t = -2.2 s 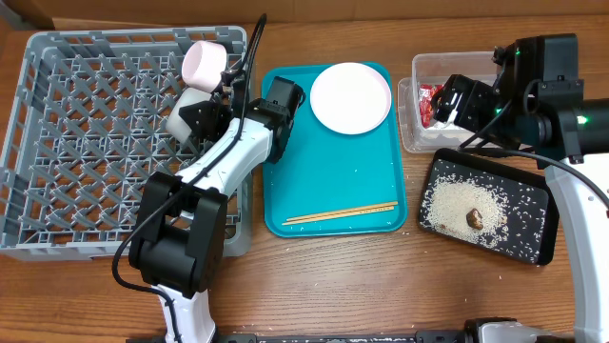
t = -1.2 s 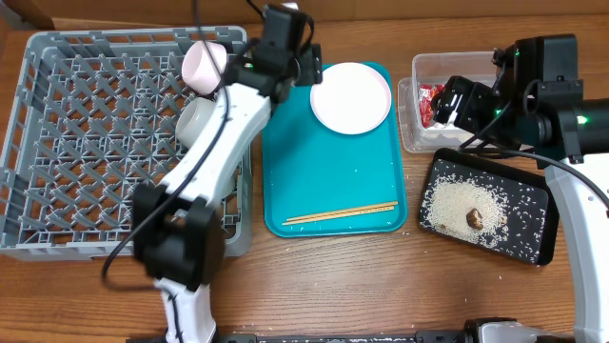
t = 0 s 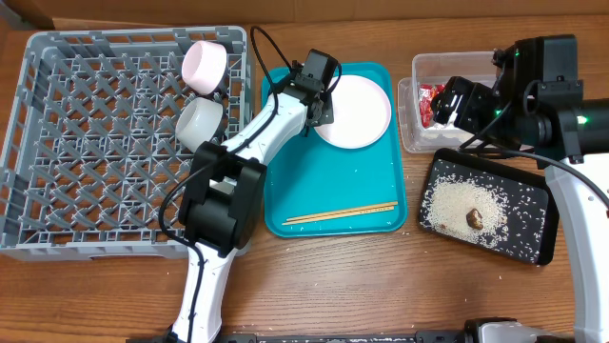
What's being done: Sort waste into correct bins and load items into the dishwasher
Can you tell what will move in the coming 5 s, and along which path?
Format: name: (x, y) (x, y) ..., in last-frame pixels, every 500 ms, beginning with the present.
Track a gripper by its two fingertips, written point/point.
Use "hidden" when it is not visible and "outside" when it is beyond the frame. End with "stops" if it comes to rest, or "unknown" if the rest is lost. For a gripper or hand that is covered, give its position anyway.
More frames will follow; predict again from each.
pink plate: (351, 111) (299, 60) hidden (120, 47) (141, 74) stops
wooden chopstick: (342, 212) (342, 212) (342, 212) (342, 212) (342, 212) (342, 212) (342, 212) (342, 212) (342, 210) (340, 201) (338, 187)
robot's left gripper: (310, 112)/(310, 112) (246, 33)/(246, 33) (101, 31)/(101, 31) (96, 42)/(96, 42) (94, 49)/(127, 59) (196, 24)/(237, 53) (318, 133)/(333, 165) (335, 169)/(342, 202) (337, 174)/(343, 210) (333, 172)/(339, 207) (339, 184)/(339, 184)

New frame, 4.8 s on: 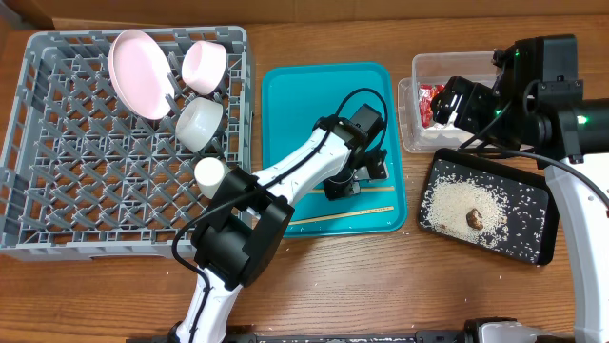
wooden chopstick: (339, 191) (336, 182) (265, 99) (168, 118) (177, 162) (177, 162) (177, 162) (177, 162) (177, 162) (177, 162) hidden
wooden chopstick: (338, 216) (338, 216) (338, 216) (338, 216) (338, 216) (338, 216) (338, 216) (337, 210) (334, 194) (306, 153) (228, 113)
robot's left gripper: (336, 180)/(339, 192) (336, 179)/(336, 179) (267, 92)/(267, 92) (166, 111)/(166, 111) (158, 132)/(182, 129) (276, 99)/(301, 127) (342, 186)/(347, 214) (337, 193)/(341, 224) (337, 193)/(338, 196) (319, 166)/(319, 166) (212, 91)/(212, 91)

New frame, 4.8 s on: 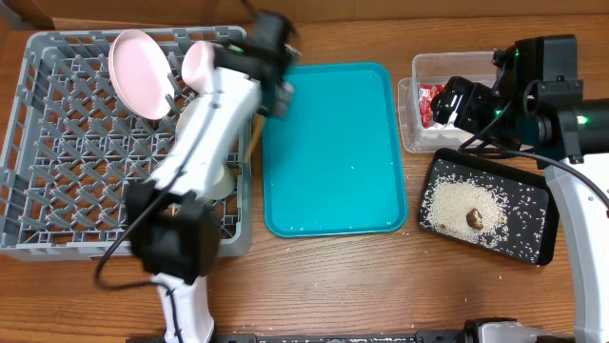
wooden chopstick: (266, 106) (171, 123) (174, 145) (176, 168) stops
robot's left gripper: (268, 103)/(268, 103) (168, 116)/(168, 116) (153, 142)/(180, 139) (153, 105)/(186, 98) (159, 49)/(211, 31) (161, 49)/(213, 31) (161, 49)/(213, 31) (161, 49)/(213, 31) (161, 49)/(213, 31) (159, 59)/(211, 42) (142, 73)/(197, 57)
robot's right gripper: (433, 104)/(480, 123) (433, 104)/(480, 123) (433, 104)/(480, 123) (433, 104)/(480, 123) (433, 104)/(480, 123) (449, 66)/(503, 70) (463, 178)/(516, 178) (453, 192)/(504, 190) (447, 193)/(497, 189) stops

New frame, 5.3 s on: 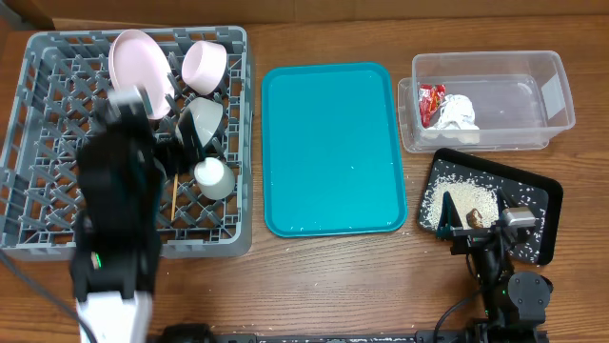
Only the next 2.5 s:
robot's left gripper: (130, 122)/(188, 113) (152, 189)/(207, 188) (163, 201)/(215, 201) stops

